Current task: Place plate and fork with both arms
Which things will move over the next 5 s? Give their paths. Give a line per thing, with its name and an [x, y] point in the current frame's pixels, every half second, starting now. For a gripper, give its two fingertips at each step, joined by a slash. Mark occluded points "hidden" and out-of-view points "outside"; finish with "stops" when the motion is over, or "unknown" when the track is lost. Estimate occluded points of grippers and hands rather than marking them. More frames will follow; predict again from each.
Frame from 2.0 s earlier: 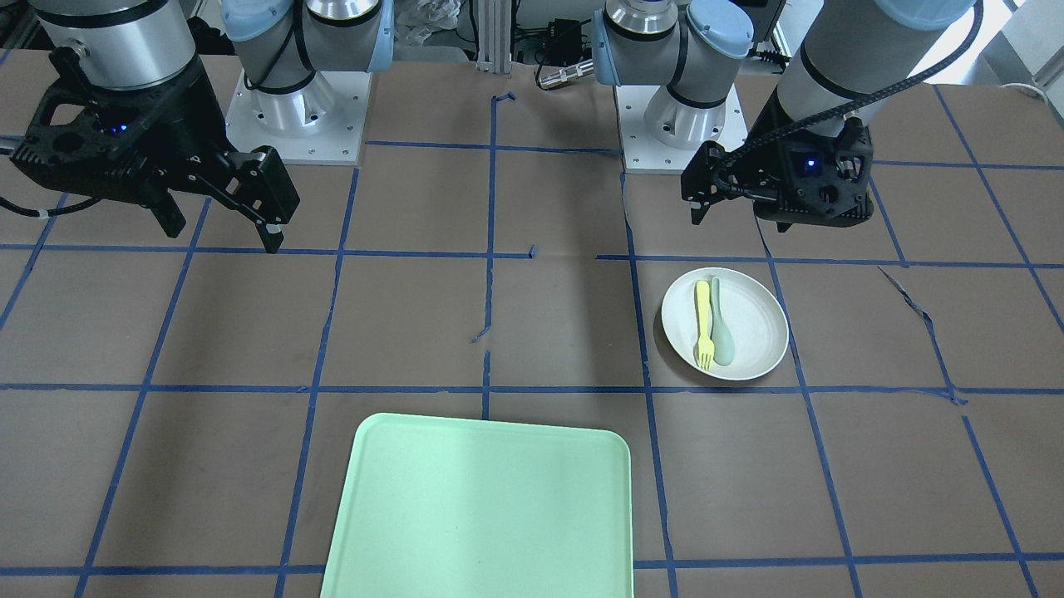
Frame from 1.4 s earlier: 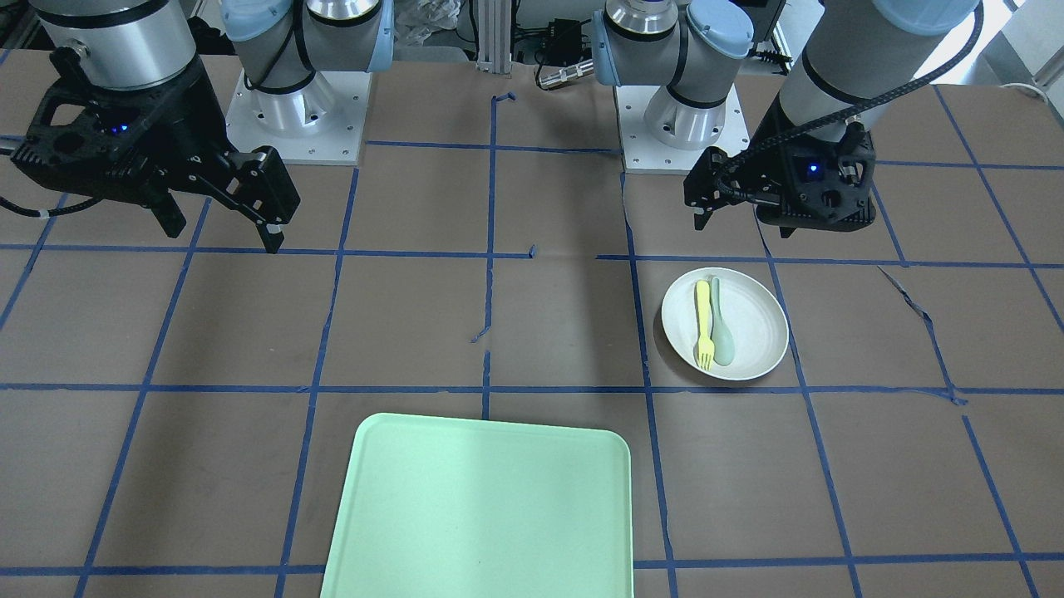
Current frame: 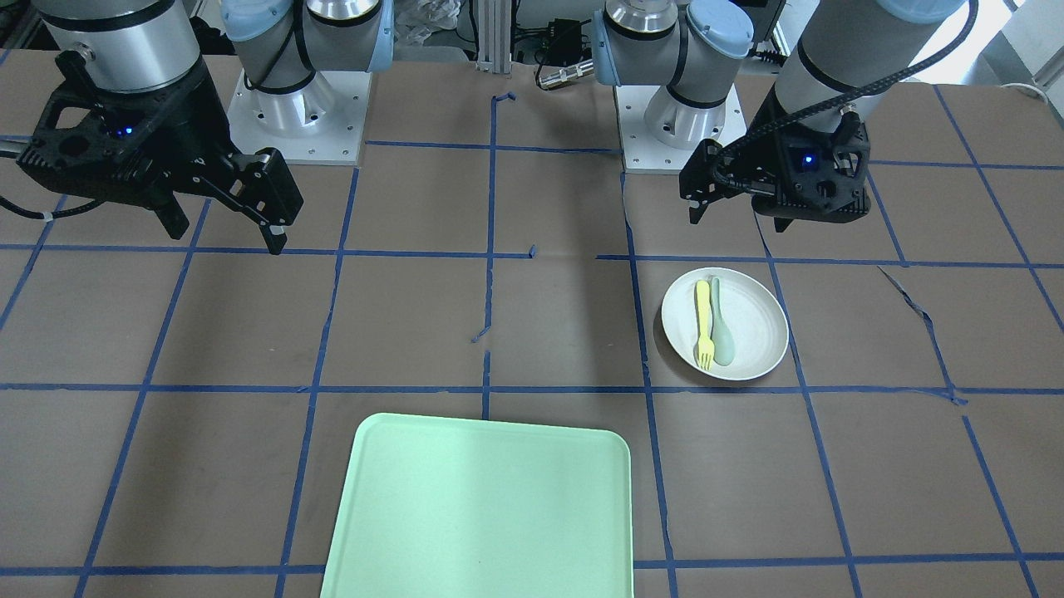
white round plate: [725, 324] [725, 324] [725, 324] [725, 324] [725, 324] [725, 324] [725, 324] [724, 324] [720, 324] [696, 364] [671, 407]
yellow plastic fork: [703, 324] [703, 324] [703, 324] [703, 324] [703, 324] [703, 324] [703, 324] [702, 324] [700, 325] [676, 366] [651, 409]
pale green spoon: [721, 324] [721, 324] [721, 324] [721, 324] [721, 324] [721, 324] [721, 324] [720, 324] [717, 325] [694, 363] [671, 403]
robot's left gripper: [772, 227]/[694, 220] [775, 226]/[699, 220] [786, 231]/[712, 228] [851, 240]/[785, 246] [860, 275]/[802, 276] [825, 311]/[779, 305] [797, 319]/[767, 315] [784, 322]/[762, 319] [772, 321]/[770, 321] [793, 323]/[791, 322] [809, 350]/[807, 350]

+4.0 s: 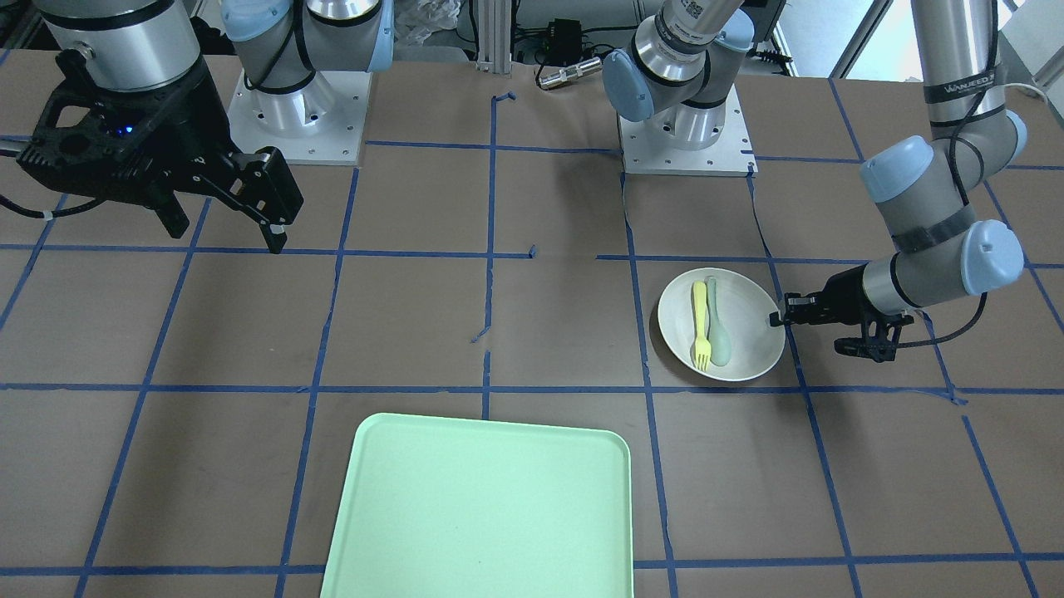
white round plate: [720, 324] [694, 367] [669, 409] [639, 450] [573, 478] [506, 507] [483, 514] [489, 508] stops
yellow plastic fork: [700, 326] [675, 368] [649, 411] [619, 452] [555, 479] [491, 507] [468, 512] [474, 505] stops
pale green spoon: [716, 326] [693, 365] [669, 405] [641, 444] [576, 473] [512, 501] [489, 506] [496, 498] stops
robot's left gripper: [772, 321]/[771, 321] [795, 322]/[793, 322] [806, 354]/[805, 354] [700, 436]/[697, 436] [586, 489]/[584, 489] [548, 506]/[546, 506] [555, 508]/[552, 508] [578, 495]/[557, 495] [672, 468]/[610, 471] [756, 394]/[686, 395] [782, 296]/[706, 295]
robot's right gripper: [277, 247]/[186, 233] [277, 248]/[187, 234] [277, 249]/[187, 235] [277, 248]/[187, 234] [277, 249]/[187, 235] [278, 250]/[188, 236] [281, 251]/[191, 238] [284, 254]/[196, 241] [291, 273]/[204, 261] [345, 381]/[264, 373] [437, 461]/[365, 457]

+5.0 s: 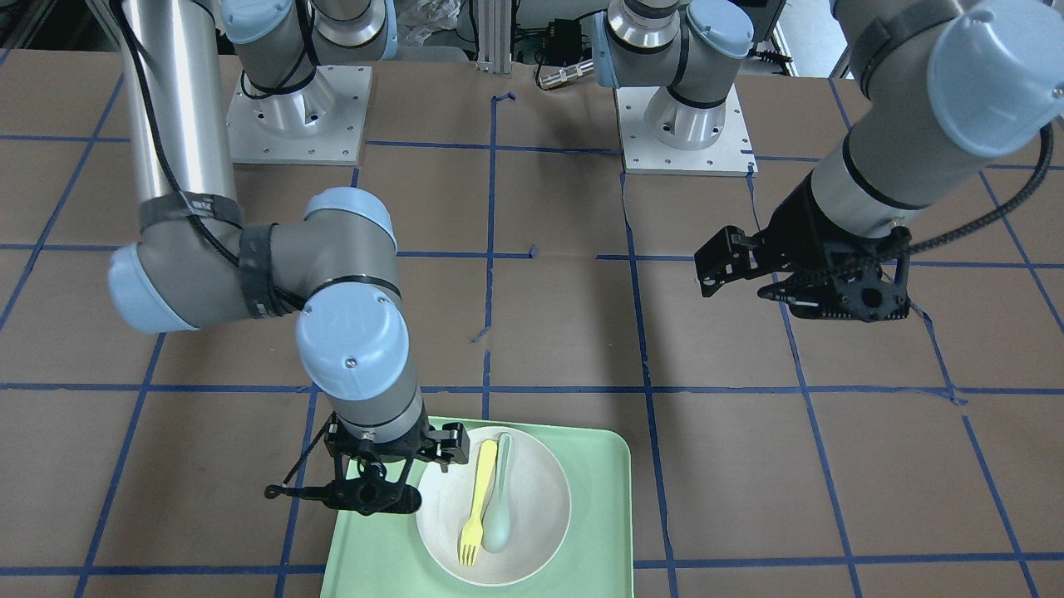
yellow plastic fork: [477, 503] [477, 503] [477, 503] [477, 503] [477, 503] [476, 504] [475, 504] [474, 505] [468, 508] [460, 512] [453, 516]
robot's left gripper: [782, 291]/[706, 290] [798, 260]/[721, 263] [795, 257]/[719, 259] [781, 254]/[707, 255] [773, 251]/[700, 252] [777, 253]/[704, 254] [776, 254]/[703, 255] [777, 254]/[703, 257] stops
robot's right gripper: [442, 464]/[371, 459] [473, 486]/[412, 480] [480, 489]/[439, 485] [485, 486]/[444, 481] [485, 486]/[444, 481] [487, 486]/[446, 481] [490, 485]/[450, 480] [489, 484]/[452, 480] [483, 484]/[462, 482] [483, 482]/[469, 481] [470, 488]/[455, 486]

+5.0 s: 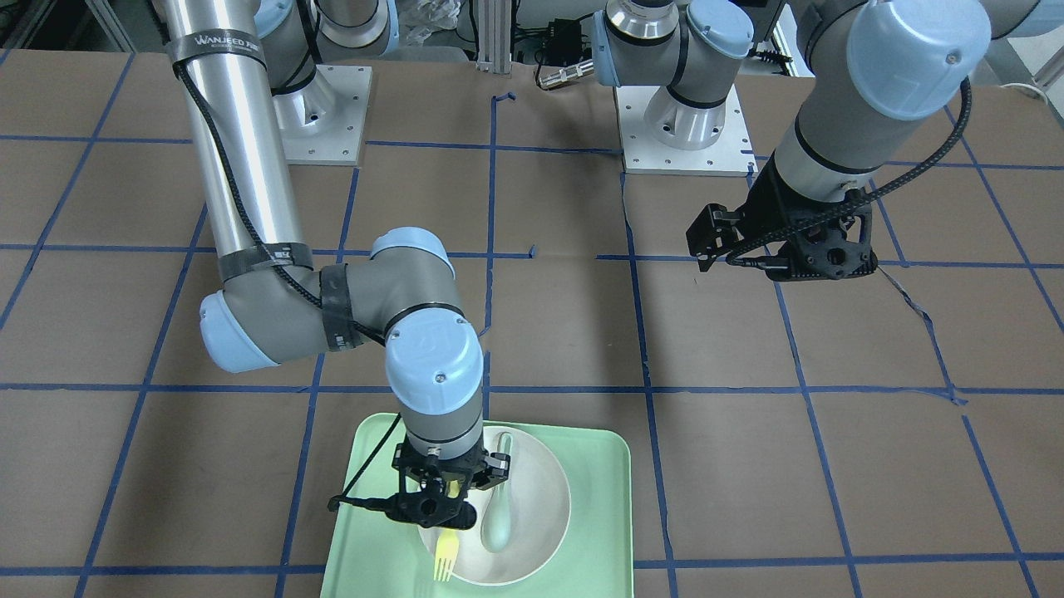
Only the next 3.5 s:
yellow plastic fork: [452, 517] [422, 512] [391, 508] stops
robot's left gripper: [777, 261]/[703, 266] [777, 261]/[703, 266] [773, 260]/[698, 264] [753, 265]/[676, 266] [759, 261]/[681, 262] stops
robot's right gripper: [466, 489]/[451, 487] [400, 499]/[385, 497] [400, 483]/[385, 483] [404, 476]/[356, 474] [384, 400]/[305, 395] [361, 283]/[275, 279] [346, 250]/[260, 246] [317, 247]/[229, 243]

